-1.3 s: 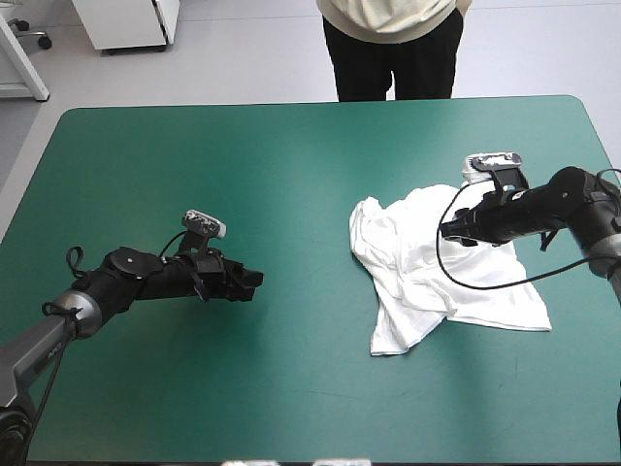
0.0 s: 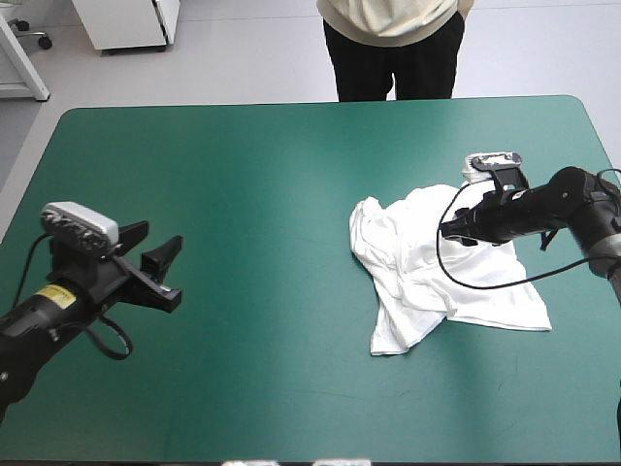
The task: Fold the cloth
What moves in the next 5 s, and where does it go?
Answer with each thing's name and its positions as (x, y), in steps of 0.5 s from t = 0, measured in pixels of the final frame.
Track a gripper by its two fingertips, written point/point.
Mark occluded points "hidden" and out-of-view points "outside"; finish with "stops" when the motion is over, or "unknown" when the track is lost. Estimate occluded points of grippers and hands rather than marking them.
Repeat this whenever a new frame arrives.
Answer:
white T-shirt: (441, 264) (438, 267) (435, 269) (431, 272) (336, 303) (298, 314) stops
left gripper: (180, 239)/(146, 225) (146, 255)/(108, 243) (111, 272)/(69, 262) (77, 288)/(31, 280) (77, 288)/(31, 280) (80, 292)/(35, 284) (106, 319)/(64, 314) (147, 335)/(118, 328) (188, 330)/(173, 318) (201, 327)/(188, 318) (199, 333)/(188, 325)
right gripper: (466, 244)/(458, 214) (454, 242)/(449, 220) (442, 241)/(440, 227) (430, 240)/(430, 234) (329, 268)/(331, 262) (287, 271)/(288, 265) (313, 251)/(307, 231) (373, 250)/(361, 221) (424, 264)/(412, 238) (431, 262)/(419, 237) (424, 272)/(411, 246)

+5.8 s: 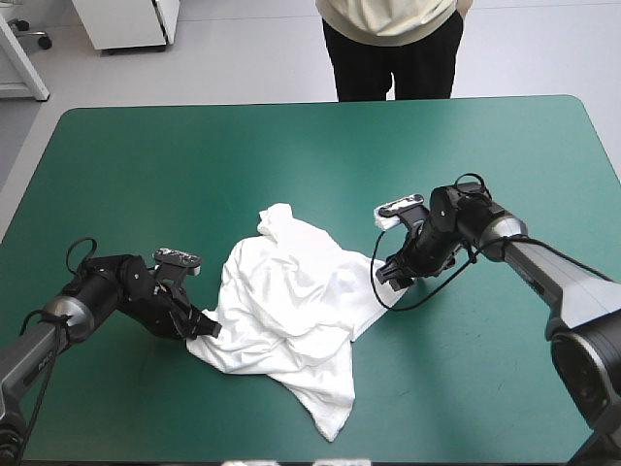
white T-shirt: (293, 316) (293, 315) (290, 297) (285, 252) (281, 199) (310, 270) (301, 267) (309, 252) (309, 250) (309, 257) (309, 258)
left gripper: (197, 333)/(190, 329) (197, 326)/(193, 324) (177, 269)/(173, 267) (143, 200)/(138, 197) outside outside (18, 4)/(12, 1) (162, 41)/(157, 39) (215, 96)/(210, 94) (221, 98)/(206, 94) (203, 99)/(175, 93)
right gripper: (403, 287)/(392, 267) (396, 283)/(392, 278) (398, 234)/(396, 229) (453, 122)/(452, 116) (557, 10)/(555, 3) outside outside (458, 41)/(457, 36) (453, 92)/(452, 87) (463, 100)/(459, 87) (481, 131)/(473, 106)

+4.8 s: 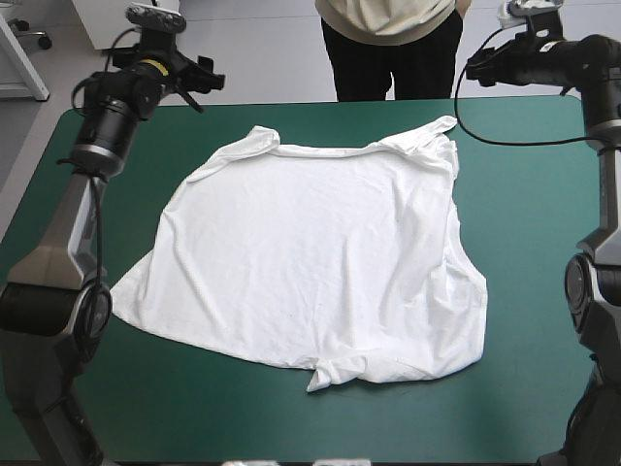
white T-shirt: (309, 258) (309, 258) (309, 258) (309, 258) (309, 258) (325, 256) (352, 251) (382, 252) (413, 255) (442, 257) (442, 257)
left gripper: (211, 63)/(181, 58) (190, 155)/(165, 149) (171, 244)/(148, 236) (171, 244)/(148, 236) (171, 244)/(149, 237) (166, 236)/(144, 229) (158, 221)/(135, 217) (157, 222)/(133, 218) (157, 226)/(133, 222) (157, 230)/(133, 225) (163, 224)/(141, 216)
right gripper: (483, 81)/(475, 56) (476, 209)/(468, 184) (470, 335)/(461, 308) (463, 356)/(455, 330) (460, 353)/(456, 339) (501, 320)/(499, 313) (563, 273)/(561, 266) outside outside outside (397, 275)/(379, 243)

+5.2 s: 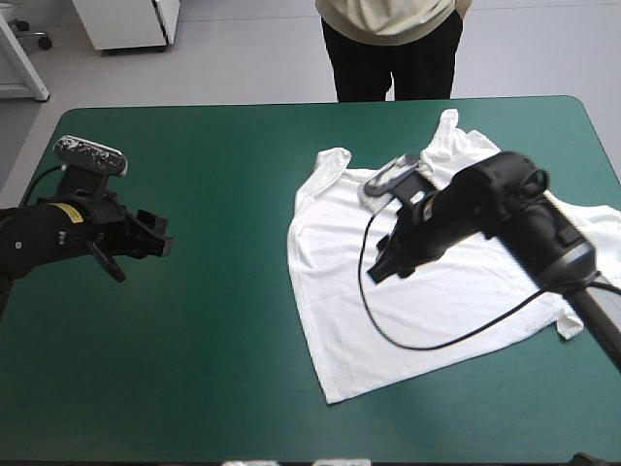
white T-shirt: (442, 257) (442, 257) (442, 257) (442, 257) (442, 257) (442, 257) (442, 257) (441, 256) (425, 239) (392, 204) (348, 167)
left gripper: (165, 222)/(144, 214) (166, 222)/(144, 214) (173, 219)/(153, 209) (207, 196)/(192, 183) (259, 184)/(249, 171) (303, 191)/(296, 179) (308, 203)/(301, 193) (307, 199)/(303, 196) (285, 163)/(281, 159) (241, 96)/(237, 92) (167, 33)/(161, 30)
right gripper: (397, 275)/(379, 243) (350, 369)/(327, 346) (332, 396)/(318, 387) (335, 384)/(329, 382) (335, 384)/(329, 382) (335, 384)/(329, 382) (335, 384)/(329, 381) (333, 383)/(327, 380) (330, 357)/(324, 353) (358, 262)/(353, 257) (432, 109)/(427, 103)

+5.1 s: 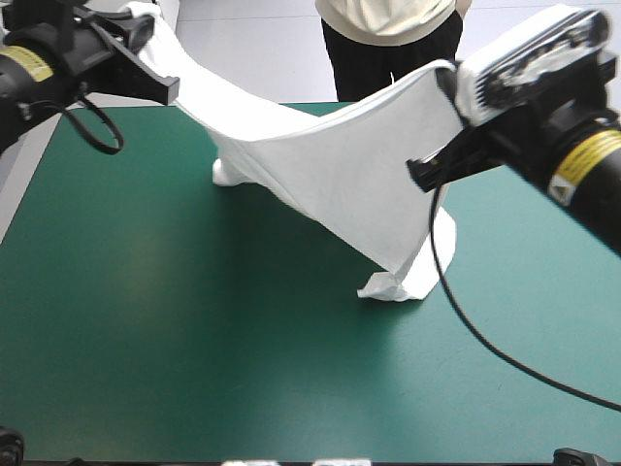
white T-shirt: (340, 160) (278, 141) (289, 119) (301, 97) (308, 92) (308, 125) (315, 185) (312, 235) (317, 275) (316, 294) (310, 304)
left gripper: (152, 21)/(146, 17) outside outside outside outside (194, 88)/(189, 84) (206, 211)/(202, 209) (205, 316)/(200, 314) (196, 371)/(191, 368) (185, 403)/(180, 400) (192, 382)/(171, 371)
right gripper: (446, 80)/(441, 73) outside outside outside outside (453, 86)/(451, 81) (449, 229)/(447, 223) (467, 311)/(466, 305) (474, 379)/(472, 373) (473, 406)/(471, 400) (490, 398)/(481, 378)

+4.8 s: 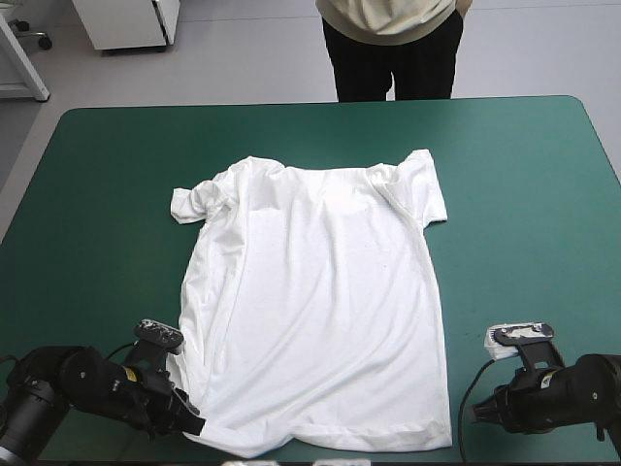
left gripper: (193, 411)/(173, 398) (189, 338)/(168, 327) (165, 261)/(147, 252) (198, 243)/(190, 226) (208, 247)/(201, 233) (200, 250)/(197, 245) (198, 253)/(195, 249) (197, 254)/(194, 250) (198, 254)/(195, 250) (198, 253)/(195, 249) (192, 233)/(189, 229)
right gripper: (488, 421)/(477, 403) (495, 362)/(487, 340) (506, 305)/(499, 281) (485, 287)/(477, 267) (479, 281)/(472, 262) (471, 281)/(464, 260) (442, 274)/(433, 251) (420, 275)/(414, 253) (422, 265)/(419, 255) (423, 260)/(420, 255) (437, 227)/(435, 221)

